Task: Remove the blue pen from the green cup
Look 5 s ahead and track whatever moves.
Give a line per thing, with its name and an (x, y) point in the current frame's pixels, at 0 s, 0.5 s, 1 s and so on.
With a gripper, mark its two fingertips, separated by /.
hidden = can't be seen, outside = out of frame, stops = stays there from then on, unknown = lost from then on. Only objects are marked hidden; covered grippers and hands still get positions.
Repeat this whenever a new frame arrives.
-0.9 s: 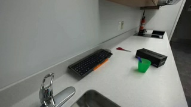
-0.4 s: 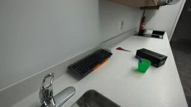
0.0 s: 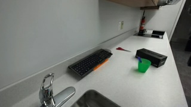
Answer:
blue-capped pen: (142, 64) (142, 64) (142, 64) (142, 64) (142, 64) (142, 64) (142, 64) (142, 64) (141, 64) (140, 57) (142, 47)
gripper: (189, 50)/outside (169, 60)/(160, 67) (169, 60)/(158, 66) (158, 55)/(145, 59) (151, 54)/(138, 57) (149, 55)/(135, 57) (148, 55)/(134, 58) (146, 57)/(134, 60) (141, 60)/(137, 61) (141, 57)/(139, 57) (146, 41)/(144, 41)

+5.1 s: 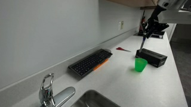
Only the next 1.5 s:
blue-capped pen: (143, 44) (140, 64) (140, 84) (135, 84)
gripper: (147, 38)/(144, 37) (139, 56)/(136, 56) (146, 77)/(144, 78) (141, 70)/(133, 73)

